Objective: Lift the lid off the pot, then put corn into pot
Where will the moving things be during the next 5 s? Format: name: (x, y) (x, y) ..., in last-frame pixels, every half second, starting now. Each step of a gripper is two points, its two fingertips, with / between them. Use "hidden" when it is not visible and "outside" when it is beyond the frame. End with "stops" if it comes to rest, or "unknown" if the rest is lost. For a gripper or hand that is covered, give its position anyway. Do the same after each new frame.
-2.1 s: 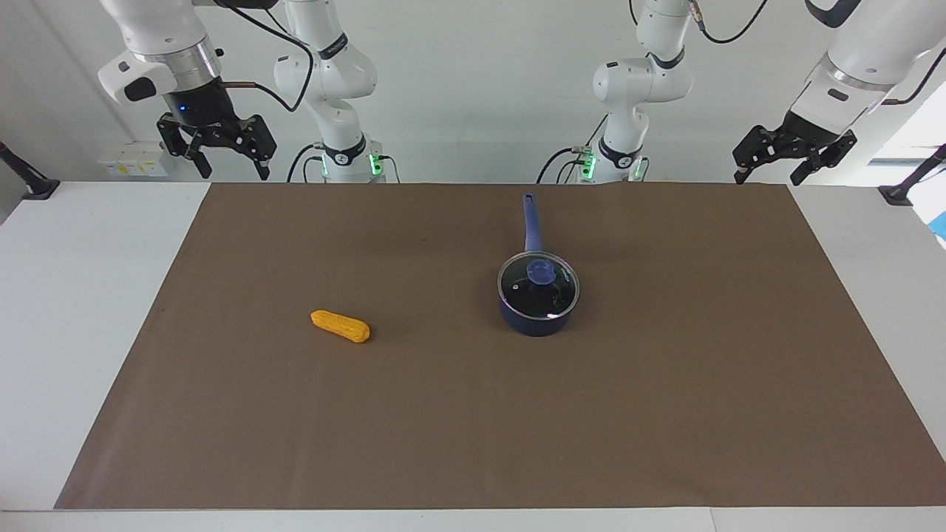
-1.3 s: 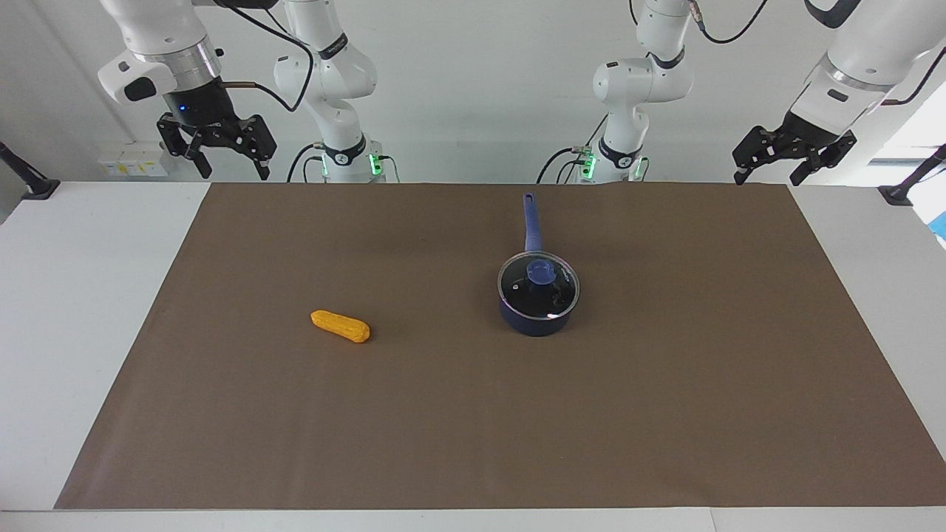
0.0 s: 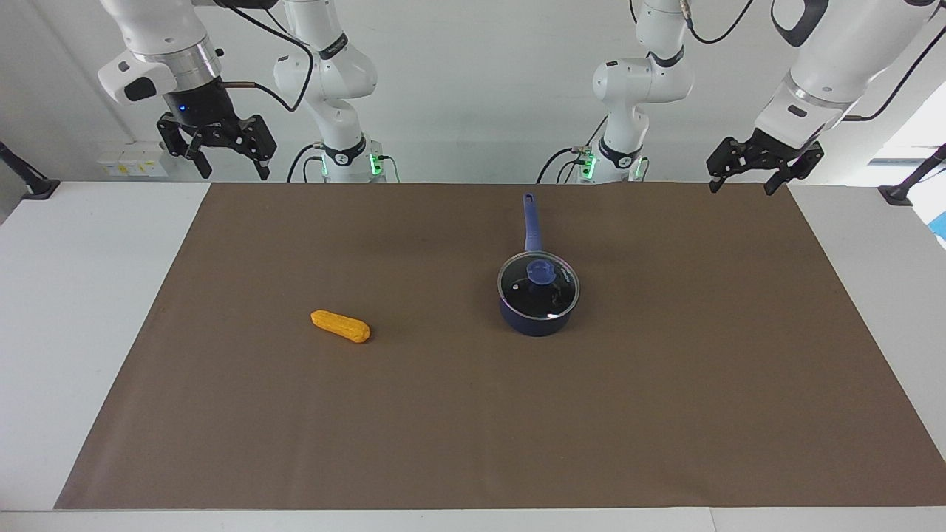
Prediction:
robot's left gripper: (717, 188)/(768, 190) (695, 209)/(744, 212) (660, 227)/(708, 232) (618, 235)/(664, 238) (565, 255)/(608, 256) (527, 270)/(570, 269) (521, 278)/(563, 277) (521, 280)/(563, 279) (522, 281)/(561, 279) (528, 282)/(553, 281) (529, 283)/(554, 282)
robot's right gripper: (209, 174)/(263, 176) (209, 174)/(263, 176) (209, 174)/(263, 176) (209, 174)/(263, 176) (209, 174)/(263, 176) (209, 174)/(263, 176) (209, 174)/(263, 176) (209, 174)/(263, 176) (210, 174)/(263, 176) (218, 168)/(271, 170) (235, 221)/(285, 222)

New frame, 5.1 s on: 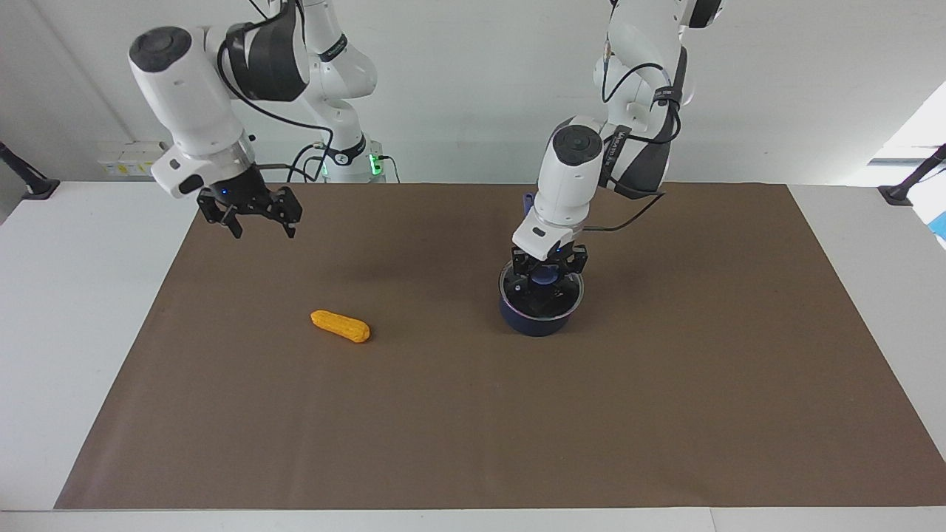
glass lid with blue knob: (542, 285) (569, 284) (644, 282) (713, 287) (731, 291) (728, 296) (721, 301) stops
yellow corn cob: (340, 327) (340, 327) (340, 327) (340, 327) (341, 327) (345, 325) (335, 306) (375, 287) (449, 263) (511, 264) (536, 284)
robot's left gripper: (529, 283)/(555, 282) (557, 278)/(585, 277) (629, 275)/(659, 277) (701, 280)/(731, 284) (723, 286)/(750, 289) (722, 294)/(747, 296) (715, 296)/(743, 298) (720, 298)/(761, 300) (721, 296)/(764, 294) (720, 263)/(766, 259) (728, 223)/(775, 219)
robot's right gripper: (240, 231)/(289, 231) (285, 302)/(331, 290) (311, 339)/(344, 310) (335, 344)/(364, 314) (329, 342)/(357, 315) (338, 333)/(351, 324) (328, 309)/(344, 303) (365, 287)/(383, 284) (445, 262)/(463, 260) (503, 264)/(520, 262) (527, 285)/(543, 283)

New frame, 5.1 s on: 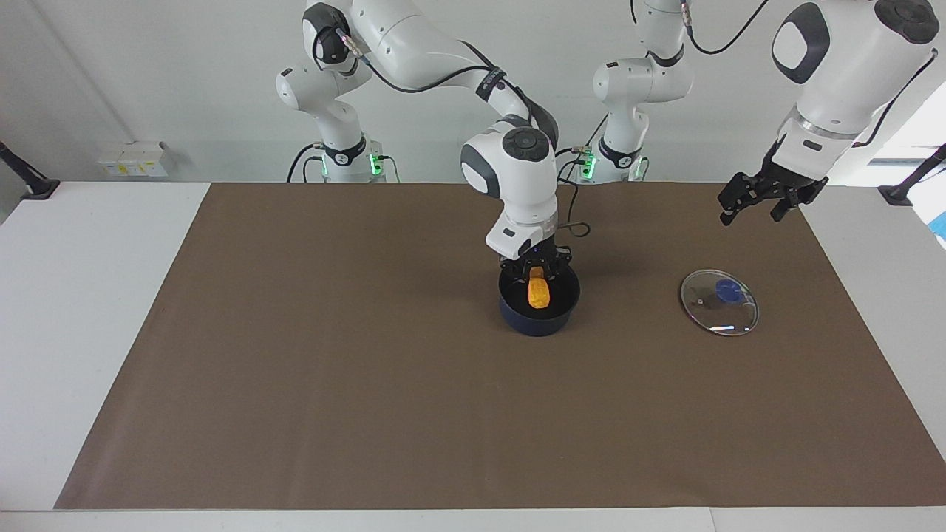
robot's right gripper: (528, 287)/(545, 285) (532, 291)/(548, 290) (529, 291)/(544, 289) (519, 290)/(552, 287) (486, 281)/(531, 279) (381, 259)/(432, 260) (280, 215)/(333, 218) (225, 170)/(280, 174) (210, 157)/(264, 161) (205, 161)/(259, 166) (204, 165)/(256, 171)

